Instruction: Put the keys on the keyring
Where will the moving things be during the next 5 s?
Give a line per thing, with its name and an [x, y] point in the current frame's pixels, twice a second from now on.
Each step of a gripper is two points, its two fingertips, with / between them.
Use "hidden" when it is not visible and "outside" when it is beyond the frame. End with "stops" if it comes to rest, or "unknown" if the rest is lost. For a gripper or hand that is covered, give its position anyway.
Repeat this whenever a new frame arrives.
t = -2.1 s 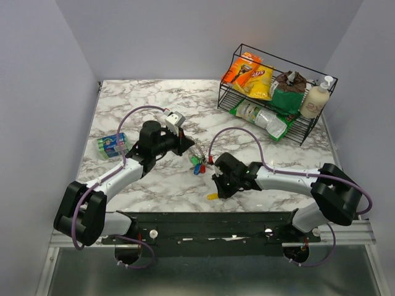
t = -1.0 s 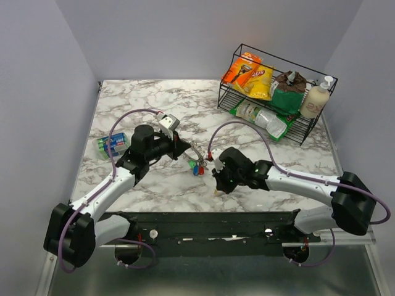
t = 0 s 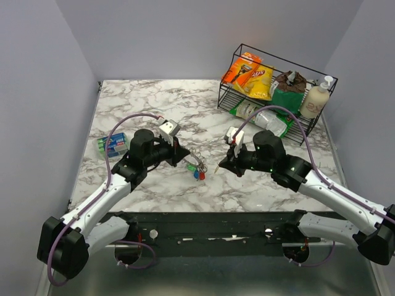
metal keyring with colored key tags: [196, 163] [198, 167] [201, 172] [204, 177] [206, 179] stops
key with yellow tag: [217, 168] [219, 169] [221, 168] [218, 172] [216, 177] [214, 177] [213, 178] [213, 178] stops
robot's left gripper: [190, 151]/[190, 151] [193, 155]/[193, 155] [203, 167]/[203, 167] [206, 173]/[206, 173] stops
robot's right gripper: [219, 164]/[219, 164] [224, 165]/[224, 165] [222, 164]/[222, 164] [218, 170]/[218, 170] [216, 173]/[216, 173] [211, 172]/[211, 172] stops

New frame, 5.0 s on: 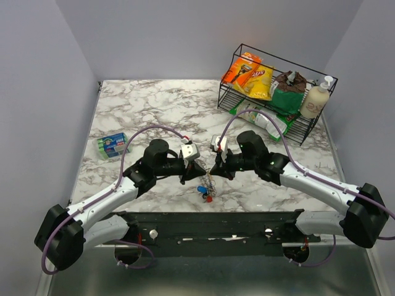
metal keyring with colored key tags: [207, 179] [207, 179] [207, 179] [207, 179] [207, 180] [207, 180] [206, 181] [205, 182] [200, 184] [190, 191] [188, 191]
key with yellow tag: [210, 176] [212, 176] [212, 176] [211, 176] [209, 176] [208, 176] [207, 178] [207, 181] [195, 188] [169, 200] [160, 204]
robot's left gripper: [207, 173]/[207, 173] [207, 173]/[207, 173] [207, 173]/[207, 173] [207, 173]/[207, 173] [206, 174]/[206, 174] [205, 174]/[205, 174] [205, 175]/[205, 175] [206, 173]/[206, 173] [208, 172]/[208, 172] [208, 176]/[208, 176] [203, 163]/[205, 167]
robot's right gripper: [210, 172]/[210, 172] [211, 170]/[211, 170] [211, 171]/[211, 171] [210, 170]/[210, 170] [209, 170]/[209, 170] [209, 170]/[209, 170] [207, 173]/[207, 172] [211, 182]/[214, 164] [217, 182]/[221, 162] [213, 185]/[217, 165] [209, 188]/[213, 169]

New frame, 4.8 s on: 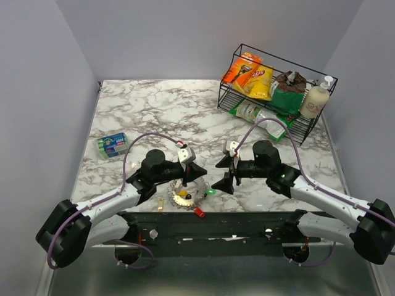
robot's left gripper: [208, 172]/[208, 172] [185, 155]/[193, 160] [154, 162]/[167, 160] [149, 157]/[161, 151] [144, 149]/[153, 142] stops
robot's right gripper: [211, 186]/[215, 167] [202, 181]/[207, 165] [186, 188]/[190, 172] [172, 196]/[172, 185] [166, 199]/[166, 192] [168, 200]/[168, 195] [168, 200]/[168, 192] [172, 202]/[169, 193] [172, 199]/[171, 191] [169, 198]/[169, 192] [168, 199]/[168, 195]

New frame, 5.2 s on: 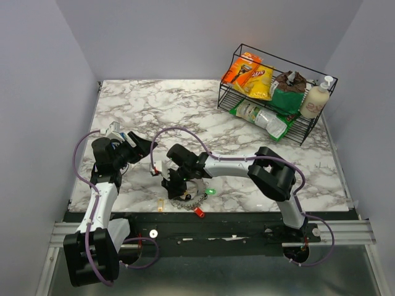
metal keyring with colored key tags: [188, 191] [188, 191] [190, 190] [190, 186] [187, 179] [189, 175] [197, 175] [199, 177] [205, 176] [204, 175] [202, 178]
robot's left gripper: [146, 148]/[156, 142] [147, 148]/[156, 142] [146, 148]/[156, 142] [147, 146]/[157, 142] [158, 143]/[167, 143] [175, 144]/[181, 150] [187, 154]/[190, 161] [194, 163]/[195, 169] [198, 167]/[199, 169] [200, 165]/[201, 171] [196, 162]/[197, 169]
robot's right gripper: [169, 199]/[169, 194] [170, 196]/[170, 193] [170, 194]/[170, 194] [172, 186]/[172, 186] [183, 171]/[183, 171] [190, 164]/[190, 164] [196, 165]/[196, 165] [199, 166]/[199, 166] stops

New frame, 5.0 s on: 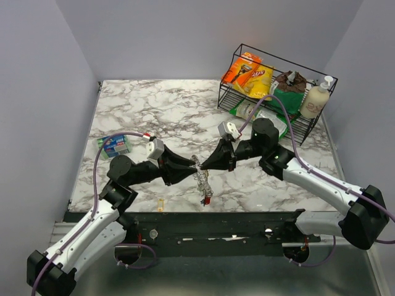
metal keyring with colored key tags: [202, 178] [207, 186] [210, 186] [209, 188] [209, 186] [208, 185] [210, 189] [210, 187] stops
robot's left gripper: [196, 162]/[197, 169] [197, 158]/[199, 168] [203, 167]/[203, 175] [205, 173]/[205, 177] [206, 173]/[206, 173] [204, 174]/[204, 174] [205, 175]/[205, 175] [205, 173]/[205, 173] [205, 172]/[205, 172] [204, 172]/[204, 172] [200, 167]/[203, 171]
robot's right gripper: [201, 166]/[201, 166] [206, 175]/[206, 175] [206, 176]/[206, 176] [206, 176]/[206, 176] [207, 175]/[207, 174] [206, 177]/[206, 177] [208, 180]/[208, 180] [208, 182]/[208, 179] [208, 180]/[208, 180] stops

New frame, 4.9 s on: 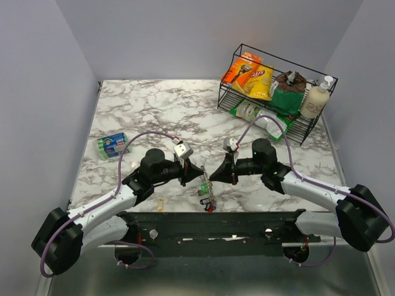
metal keyring with colored key tags: [207, 186] [209, 187] [208, 185] [209, 186] [210, 186] [210, 187] [210, 187] [210, 186] [208, 181] [207, 181] [202, 177]
robot's left gripper: [203, 171]/[203, 171] [196, 160]/[202, 169] [205, 168]/[207, 177] [209, 173]/[210, 177] [210, 175]/[210, 179] [212, 178]/[212, 178] [211, 176]/[212, 180] [212, 179]/[212, 179] [210, 172]/[210, 172] [208, 173]/[208, 173] [202, 168]/[202, 168]
robot's right gripper: [209, 178]/[209, 178] [210, 180]/[210, 180] [209, 180]/[209, 180] [210, 181]/[210, 181] [210, 181]/[210, 181] [211, 181]/[211, 181] [211, 181]/[211, 181] [211, 180]/[211, 180] [212, 188]/[209, 172] [215, 177]/[218, 154] [212, 170]/[218, 150]

